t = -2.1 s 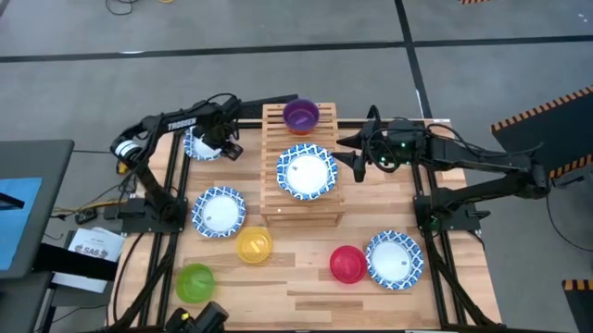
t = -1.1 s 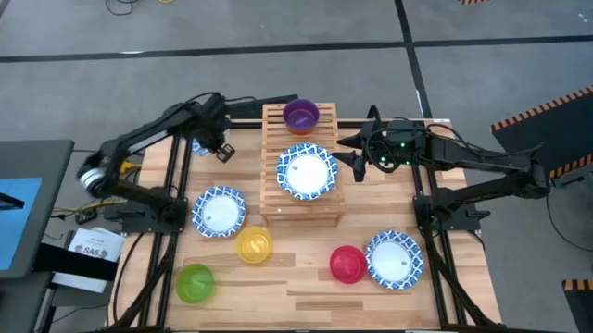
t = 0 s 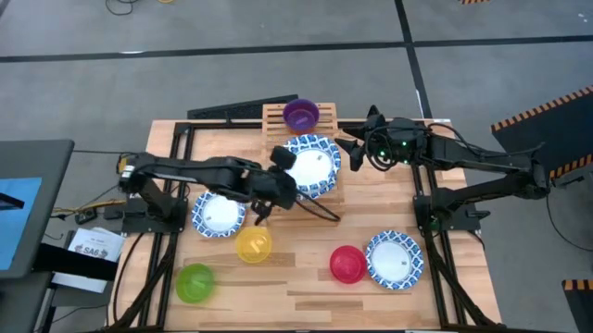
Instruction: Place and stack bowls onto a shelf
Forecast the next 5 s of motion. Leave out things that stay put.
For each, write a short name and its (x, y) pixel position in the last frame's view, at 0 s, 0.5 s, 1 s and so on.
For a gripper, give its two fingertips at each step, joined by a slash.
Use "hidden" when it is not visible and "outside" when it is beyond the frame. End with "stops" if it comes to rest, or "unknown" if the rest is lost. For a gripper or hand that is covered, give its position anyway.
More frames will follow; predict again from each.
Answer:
robot's left gripper: (288, 178)/(288, 178) (288, 184)/(288, 184) (289, 178)/(289, 178) (293, 178)/(289, 187) (287, 177)/(285, 189) (283, 179)/(283, 180) (291, 181)/(291, 181) (289, 175)/(289, 175) (250, 154)/(250, 154) stops
robot's right gripper: (335, 139)/(343, 130) (341, 130)/(350, 121) (355, 123)/(363, 114) (353, 125)/(361, 116) (353, 127)/(361, 119) (353, 128)/(361, 119) (353, 129)/(361, 120) (353, 130)/(361, 121) (350, 136)/(357, 127) (366, 227)/(372, 219) (357, 254)/(366, 246)

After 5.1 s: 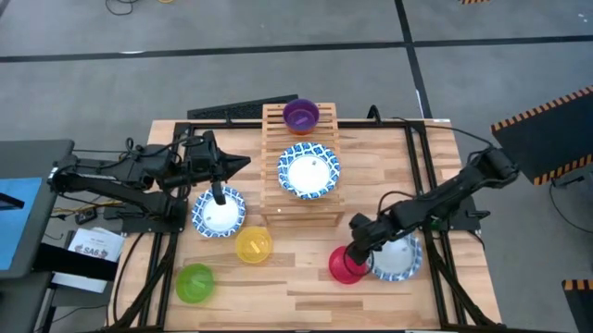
pink plastic bowl: (347, 265) (349, 265) (357, 266) (330, 176) (307, 104) (305, 102) (302, 103) (301, 111) (301, 117) stops
robot's left gripper: (251, 159)/(251, 159) (251, 159)/(251, 159) (248, 156)/(248, 156) (241, 152)/(241, 152) (255, 171)/(255, 171) stops
robot's right gripper: (352, 257)/(361, 248) (353, 256)/(359, 250) (361, 256)/(361, 256) (334, 155)/(334, 155) (323, 100)/(324, 100) (320, 101)/(320, 101) (315, 100)/(316, 100) (313, 111)/(314, 111) (313, 110)/(316, 109) (324, 108)/(332, 103) (332, 130)/(336, 120)

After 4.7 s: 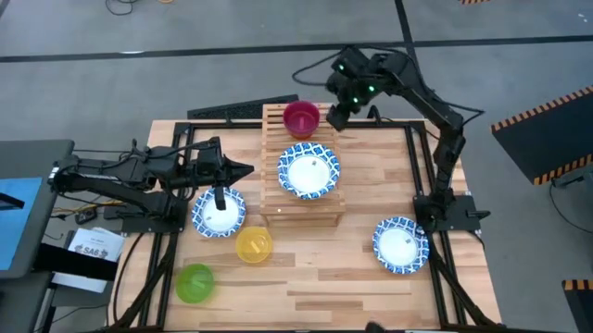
blue patterned paper plate: (219, 212) (219, 212) (219, 212) (219, 212) (219, 212) (219, 212) (219, 213) (218, 212) (255, 194) (301, 172) (310, 168)
robot's left gripper: (254, 168)/(254, 168) (254, 168)/(254, 168) (254, 168)/(254, 168) (246, 179)/(246, 181) (223, 229)/(224, 239) (222, 231)/(223, 242) (222, 232)/(223, 241) (214, 237)/(214, 237) (240, 187)/(240, 187) (289, 185)/(289, 185) (297, 180)/(296, 181)
robot's right gripper: (328, 121)/(334, 113) (339, 135)/(342, 125) (344, 163)/(346, 155) (344, 166)/(346, 158) (345, 165)/(347, 157) (346, 164)/(349, 157) (345, 163)/(349, 155) (345, 162)/(349, 154) (343, 158)/(347, 151) (342, 135)/(346, 127) (344, 122)/(349, 115)

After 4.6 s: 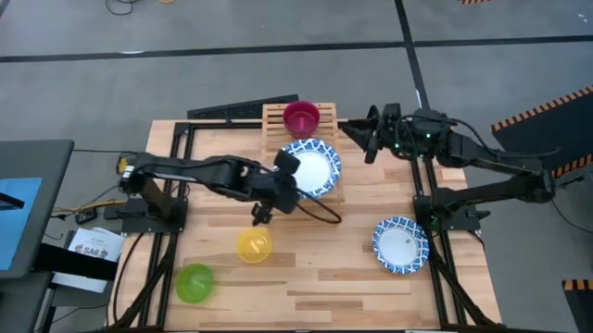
yellow plastic bowl: (254, 244) (254, 244) (254, 244) (254, 244) (254, 244) (254, 244) (254, 244) (254, 244) (243, 221) (253, 188) (276, 149)
robot's left gripper: (292, 186)/(292, 186) (298, 181)/(298, 183) (297, 177)/(293, 189) (252, 142)/(256, 156) (233, 143)/(235, 155) (231, 186)/(235, 194) (239, 225)/(245, 231) (241, 238)/(247, 243) (227, 235)/(227, 235) (248, 142)/(248, 142) (288, 98)/(288, 98)

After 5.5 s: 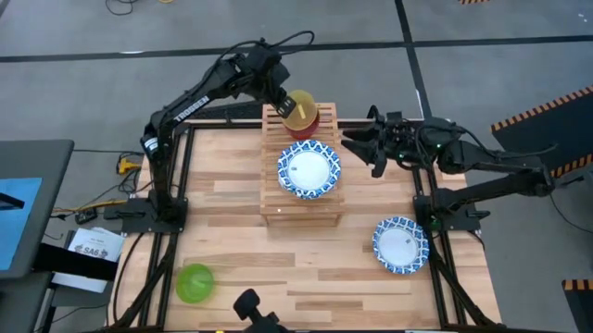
blue patterned paper plate: (400, 245) (400, 245) (400, 245) (400, 245) (400, 245) (400, 245) (400, 245) (399, 248) (382, 247) (313, 201) (303, 166)
robot's left gripper: (287, 99)/(287, 99) (289, 100)/(292, 103) (289, 90)/(295, 99) (277, 125)/(279, 139) (242, 142)/(242, 154) (243, 147)/(243, 158) (243, 147)/(243, 158) (243, 145)/(243, 156) (242, 144)/(243, 155) (242, 144)/(242, 155) (236, 140)/(236, 151)
robot's right gripper: (342, 141)/(343, 133) (341, 142)/(342, 133) (336, 144)/(338, 135) (332, 147)/(334, 138) (332, 146)/(333, 137) (362, 238)/(366, 230) (380, 259)/(388, 253) (377, 267)/(386, 260) (380, 276)/(380, 276) (331, 228)/(331, 228) (313, 186)/(313, 186)

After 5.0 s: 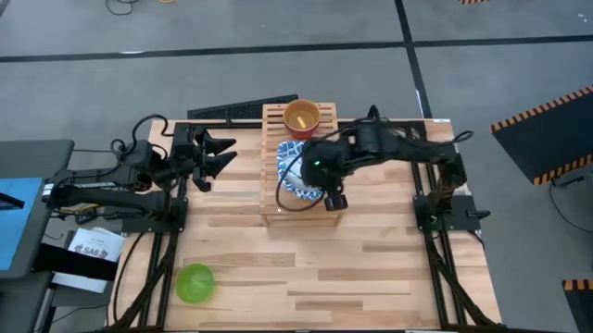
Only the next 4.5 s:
robot's left gripper: (236, 140)/(236, 151) (235, 139)/(236, 150) (235, 139)/(236, 150) (235, 139)/(236, 150) (235, 138)/(236, 150) (235, 138)/(236, 149) (236, 140)/(236, 151) (241, 151)/(240, 163) (238, 237)/(236, 248) (211, 263)/(207, 273)
robot's right gripper: (313, 186)/(313, 186) (319, 192)/(317, 186) (331, 192)/(325, 176) (332, 188)/(331, 172) (284, 191)/(284, 191) (284, 184)/(284, 184) (289, 179)/(289, 178) (332, 181)/(332, 180) (347, 174)/(347, 173) (344, 175)/(345, 174)

